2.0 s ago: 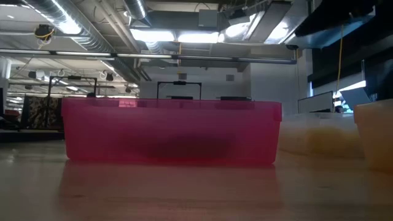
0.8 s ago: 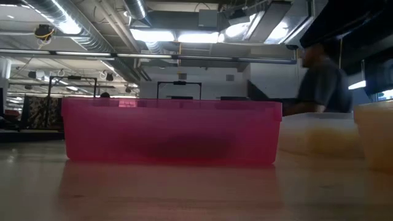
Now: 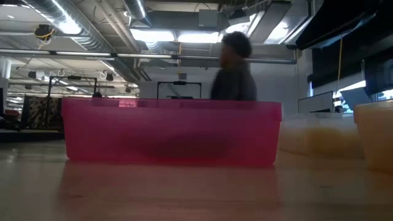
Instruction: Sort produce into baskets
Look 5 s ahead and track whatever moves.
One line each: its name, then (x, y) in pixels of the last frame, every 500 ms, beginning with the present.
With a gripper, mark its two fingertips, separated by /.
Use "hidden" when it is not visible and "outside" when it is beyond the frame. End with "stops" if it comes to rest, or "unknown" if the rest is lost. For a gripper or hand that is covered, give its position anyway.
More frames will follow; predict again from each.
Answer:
robot's left gripper: outside outside outside outside (25, 25)/(7, 15) outside outside outside outside outside outside
robot's right gripper: (299, 43)/(300, 47) (299, 44)/(300, 47) (300, 44)/(300, 47) (302, 44)/(301, 48) (273, 17)/(279, 37) outside/(227, 22) outside/(201, 11) (194, 1)/(195, 3) (200, 1)/(200, 2) outside outside

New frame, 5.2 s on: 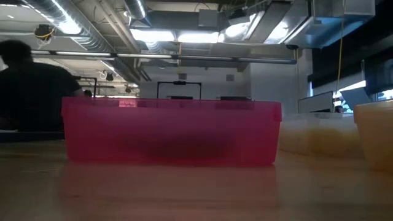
robot's right gripper: outside outside outside outside (370, 2)/(348, 17) (324, 28)/(312, 31) (313, 34)/(303, 35) stops

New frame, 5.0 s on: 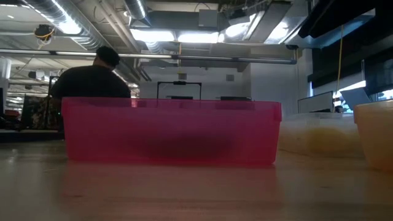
round orange-tan produce piece: hidden hidden hidden hidden (20, 1) hidden hidden hidden (229, 6) (267, 19) (305, 32)
robot's left gripper: outside outside outside outside outside outside outside outside outside outside (148, 6)/outside
robot's right gripper: (313, 34)/(303, 35) (313, 34)/(303, 35) (316, 35)/(305, 37) (314, 25)/(302, 31) (275, 15)/(272, 25) (233, 2)/(237, 19) (211, 5)/(219, 34) outside/(201, 3) outside outside/(204, 3) (266, 3)/(266, 20)

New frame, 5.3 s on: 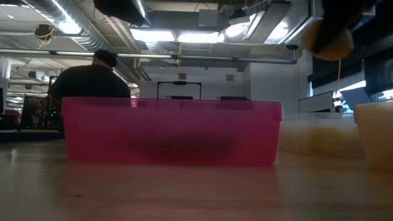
robot's left gripper: (143, 23)/(128, 3) (143, 23)/(128, 3) (143, 23)/(128, 4) (143, 23)/(127, 4) (143, 23)/(127, 4) (143, 23)/(128, 4) (101, 17)/outside outside outside outside outside
robot's right gripper: (314, 46)/(315, 52) (353, 88)/(360, 84) (372, 126)/(383, 120) (365, 130)/(380, 122) (361, 104)/(374, 96) (358, 104)/(369, 98) (275, 64)/(282, 76) (271, 58)/(276, 69) (267, 75)/(272, 82) stops

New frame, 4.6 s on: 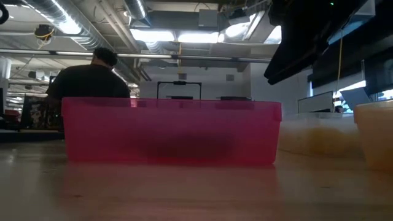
yellow produce piece: hidden hidden hidden hidden (10, 21) hidden hidden (204, 0) (205, 0) (216, 4) (245, 22)
robot's left gripper: outside outside outside outside (10, 39)/outside outside outside outside outside outside outside
robot's right gripper: (266, 75)/(270, 82) (266, 75)/(270, 82) (266, 75)/(270, 81) (264, 72)/(268, 80) (252, 57)/(256, 68) (234, 24)/(235, 48) outside/(205, 22) outside/(193, 7) outside outside/(195, 1) (234, 15)/(235, 30)

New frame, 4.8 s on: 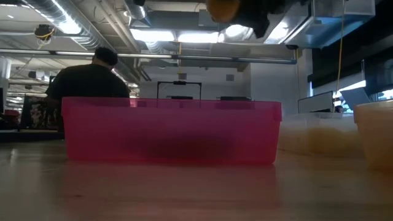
yellow produce piece: (223, 6) (278, 45) (330, 83) (362, 110) hidden hidden hidden hidden hidden hidden hidden
robot's left gripper: outside (170, 23)/(171, 5) (170, 23)/(170, 4) (170, 23)/(170, 4) (170, 23)/(170, 4) (172, 23)/(173, 5) outside (151, 25)/(150, 24) (128, 40)/(128, 40) (114, 51)/(114, 51) (109, 54)/(109, 54)
robot's right gripper: outside/(210, 12) (277, 45)/(278, 54) (329, 90)/(332, 89) (374, 122)/(378, 118) (378, 131)/(383, 126) (347, 92)/(354, 92) (308, 66)/(308, 70) (293, 50)/(293, 51) (301, 30)/(301, 30) (314, 32)/(314, 32) (327, 30)/(327, 30)

